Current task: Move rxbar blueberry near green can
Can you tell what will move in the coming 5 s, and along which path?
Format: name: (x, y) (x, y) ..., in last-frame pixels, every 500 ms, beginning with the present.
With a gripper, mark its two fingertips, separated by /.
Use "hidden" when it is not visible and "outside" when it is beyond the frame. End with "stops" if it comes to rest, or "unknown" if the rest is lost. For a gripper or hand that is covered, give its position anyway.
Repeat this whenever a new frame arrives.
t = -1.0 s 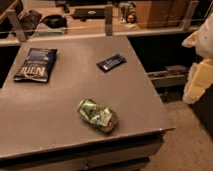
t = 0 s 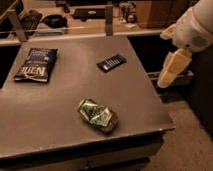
dark blue RXBAR snack bar: (111, 63) (111, 63) (111, 63) (111, 63) (111, 63) (109, 64) (108, 64) (112, 62) (119, 58) (116, 68) (113, 82)
white gripper with yellow fingers: (161, 85)/(161, 36) (139, 74)/(141, 32) (116, 71)/(122, 37) (110, 73)/(118, 43) (105, 73)/(112, 52) (105, 71)/(110, 55) (104, 70)/(108, 57) (111, 68)/(112, 54) (120, 66)/(119, 49) (117, 77)/(116, 58) (114, 91)/(112, 71)

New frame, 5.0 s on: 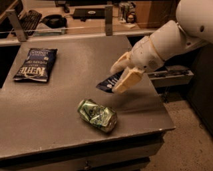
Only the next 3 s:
dark blue RXBAR snack bar: (113, 82) (112, 87) (112, 90) (113, 90) (113, 91) (114, 94) (114, 96)
white gripper with yellow fingers: (114, 91)/(112, 71) (113, 97)/(110, 77) (114, 99)/(110, 79) (115, 100)/(110, 79) (116, 100)/(110, 78) (125, 103)/(116, 70) (135, 106)/(121, 62)

